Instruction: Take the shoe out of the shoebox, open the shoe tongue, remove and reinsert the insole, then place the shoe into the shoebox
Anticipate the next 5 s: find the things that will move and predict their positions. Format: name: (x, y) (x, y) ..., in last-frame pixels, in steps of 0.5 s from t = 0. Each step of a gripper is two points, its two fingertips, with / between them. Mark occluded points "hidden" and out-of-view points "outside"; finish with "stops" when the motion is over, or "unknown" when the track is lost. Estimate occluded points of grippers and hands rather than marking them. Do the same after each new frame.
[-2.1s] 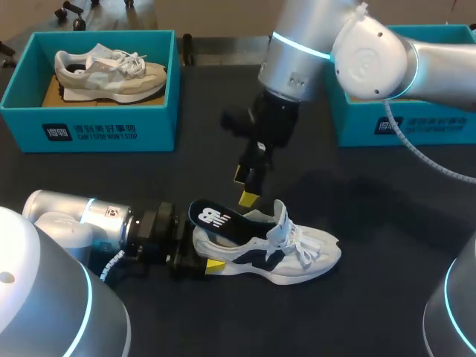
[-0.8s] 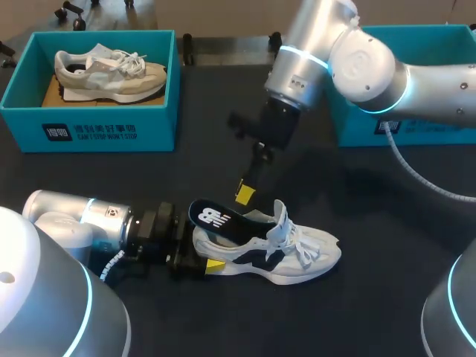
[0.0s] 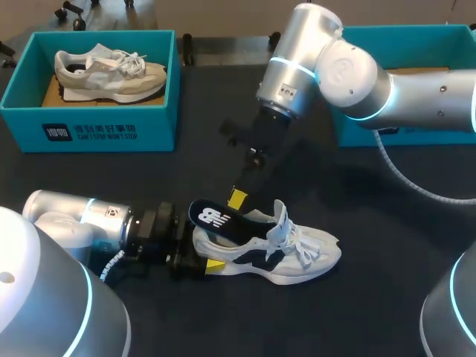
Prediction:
black insole: (251, 235) (251, 235) (251, 235) (251, 235) (251, 235) (251, 235) (251, 235) (251, 235) (251, 235) (233, 220) (215, 206)
robot's right gripper: (234, 209)/(233, 205) (229, 214)/(227, 210) (225, 217)/(223, 214) (222, 219)/(220, 216) (224, 224)/(222, 220) (228, 226)/(225, 222) (229, 228)/(226, 224) (231, 229)/(228, 225) (226, 226)/(225, 226) (208, 214)/(207, 214) (198, 208)/(197, 208)

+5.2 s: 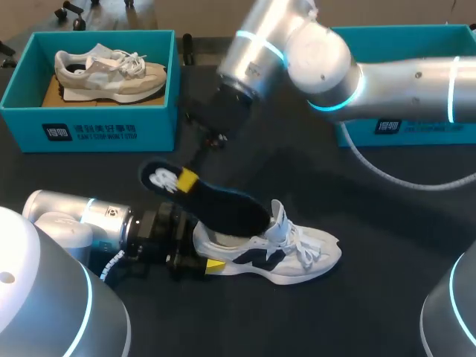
black insole: (207, 200) (205, 188) (218, 160) (229, 150) (238, 147) (251, 144) (274, 141) (294, 134) (314, 140) (325, 146) (324, 147)
robot's right gripper: (181, 190)/(181, 190) (185, 177)/(185, 177) (193, 134)/(193, 134) (207, 135)/(207, 135) (222, 115)/(222, 115) (232, 109)/(232, 108) (263, 110)/(262, 110) (288, 93)/(288, 93) (314, 106)/(314, 106) (320, 107)/(320, 107) (319, 108)/(318, 108)

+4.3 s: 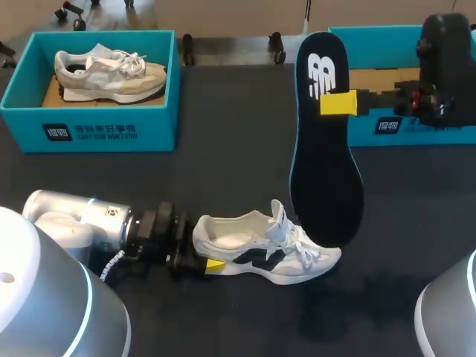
robot's left gripper: (228, 234)/(224, 263) (228, 234)/(224, 263) (223, 233)/(218, 264) (207, 230)/(199, 261) (187, 228)/(174, 260) (185, 224)/(171, 255) (188, 210)/(177, 243) (191, 212)/(182, 247) (196, 207)/(189, 244) (215, 191)/(208, 228) (241, 198)/(236, 233)

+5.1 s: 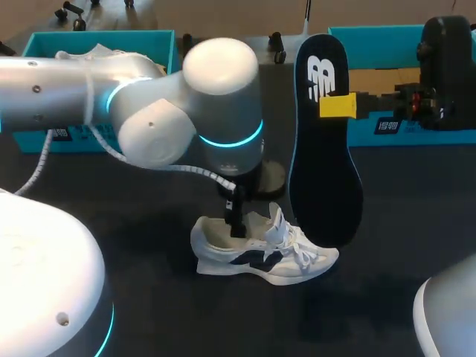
white sneaker with black logo: (263, 250) (263, 250) (264, 251) (256, 246) (235, 241) (219, 245) (213, 252) (215, 259) (219, 263) (224, 266) (228, 268)
robot's left gripper: (244, 200)/(240, 235) (249, 211)/(248, 233) (251, 225)/(250, 227) (245, 223)/(244, 225) (230, 213)/(228, 215) (226, 215)/(223, 216) (227, 227)/(225, 227) (228, 234)/(226, 235) (235, 238)/(232, 239) (246, 244)/(244, 244) (248, 246)/(245, 246)

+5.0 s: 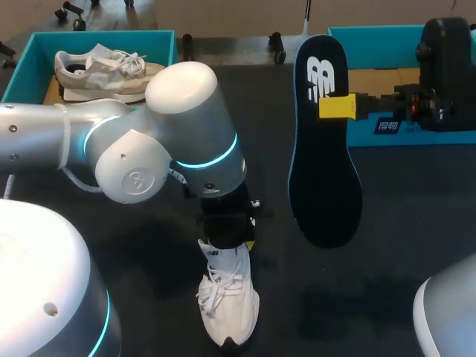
black insole: (324, 148) (324, 148) (324, 148) (324, 148) (324, 148) (324, 148) (328, 141) (322, 123) (309, 100) (305, 92) (297, 94)
robot's left gripper: (248, 246)/(245, 246) (261, 238)/(246, 240) (275, 202)/(238, 216) (263, 164)/(235, 186) (243, 133)/(229, 164) (237, 103)/(234, 138) stops
robot's right gripper: (319, 110)/(319, 110) (319, 110)/(319, 110) (319, 110)/(319, 110) (319, 110)/(319, 110) (319, 110)/(319, 110) (319, 110)/(319, 110) (322, 107)/(322, 107) (315, 86)/(315, 86) (301, 63)/(301, 63) (293, 58)/(293, 59) (285, 54)/(285, 55)

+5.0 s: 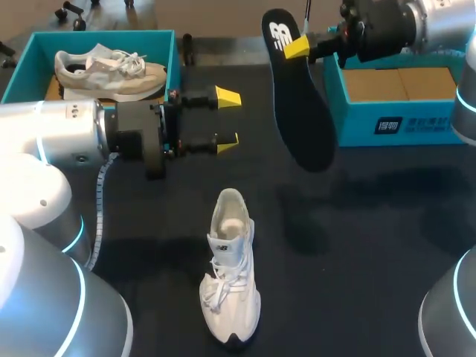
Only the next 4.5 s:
black insole: (297, 94) (286, 108) (272, 117) (266, 120) (263, 121) (263, 121) (265, 119) stops
robot's left gripper: (240, 101)/(237, 137) (240, 101)/(237, 137) (239, 101)/(237, 137) (235, 102)/(231, 135) (246, 101)/(245, 134) (264, 97)/(264, 129) (259, 97)/(261, 116) (259, 102)/(259, 113) (260, 104)/(259, 111) (261, 111)/(260, 113)
robot's right gripper: (285, 54)/(285, 55) (271, 69)/(271, 71) (263, 75)/(263, 76) (253, 78)/(253, 79) stops

